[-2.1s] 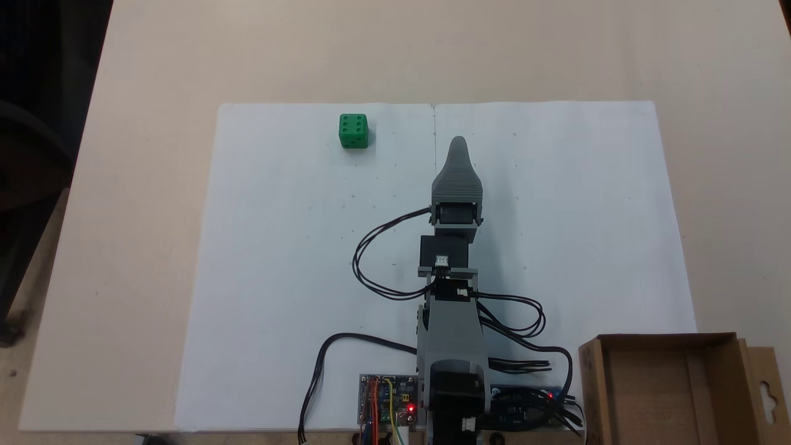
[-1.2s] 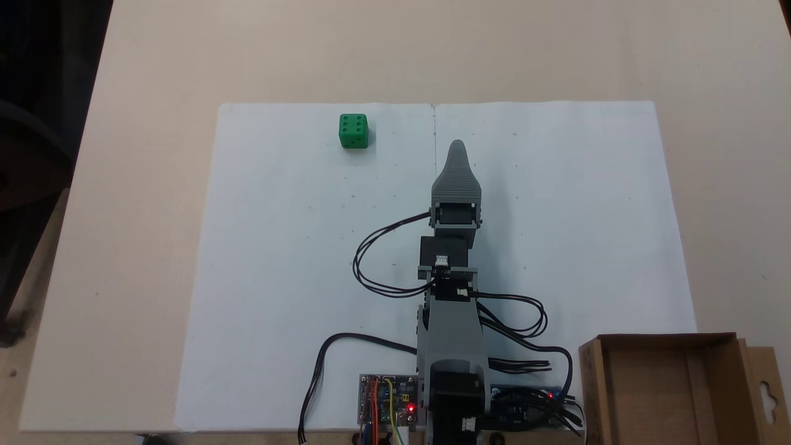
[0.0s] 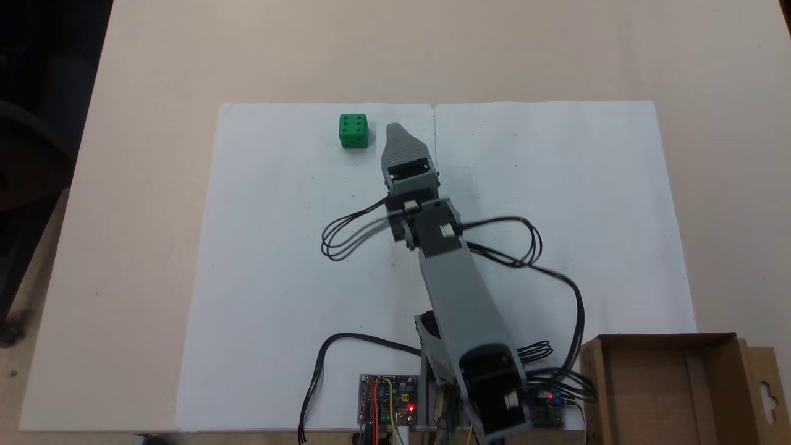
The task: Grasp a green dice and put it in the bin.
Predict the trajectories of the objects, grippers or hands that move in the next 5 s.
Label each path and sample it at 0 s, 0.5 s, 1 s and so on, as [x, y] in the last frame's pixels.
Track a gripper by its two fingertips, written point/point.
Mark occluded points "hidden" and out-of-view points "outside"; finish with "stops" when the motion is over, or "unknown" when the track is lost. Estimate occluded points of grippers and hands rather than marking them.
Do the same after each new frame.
gripper: [386, 125]/[392, 165] [390, 133]/[396, 173] [403, 93]/[397, 129] [373, 101]/[370, 136] [365, 103]/[362, 137] [359, 102]/[356, 135] [352, 105]/[351, 138] [350, 110]/[348, 143] [350, 116]/[349, 145] [352, 121]/[350, 146] [352, 130]/[351, 148]

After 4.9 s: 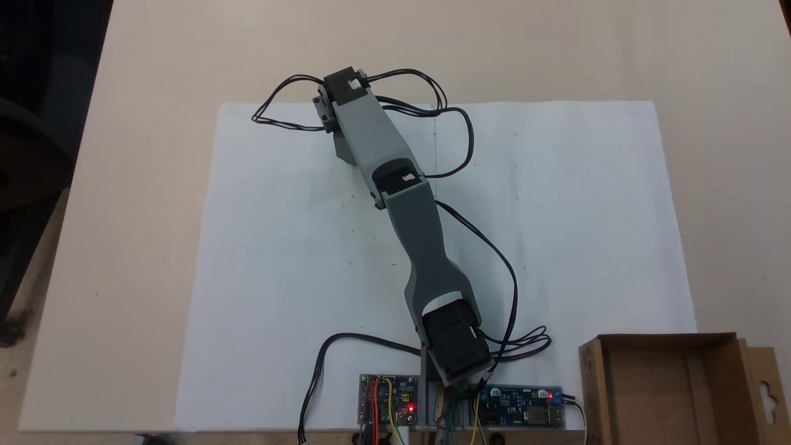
green dice: hidden hidden hidden hidden hidden hidden [677, 368] hidden hidden [690, 381] [690, 381]
gripper: [351, 128]/[350, 147] [375, 129]/[372, 147] [506, 84]/[491, 101] [653, 148]/[628, 161] [725, 250]/[694, 258] [737, 342]/[706, 345] [717, 381]/[688, 383] [741, 383]/[685, 386] outside/[770, 347] [738, 74]/[693, 117] [495, 48]/[485, 92]

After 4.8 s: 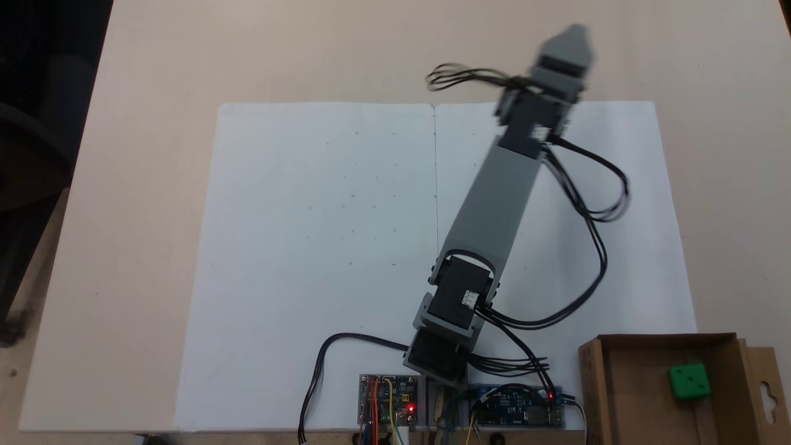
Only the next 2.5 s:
gripper: [569, 29]/[549, 75] [460, 100]/[455, 140] [452, 162]/[448, 197] [453, 151]/[449, 175] [456, 145]/[452, 160] [456, 145]/[452, 160]

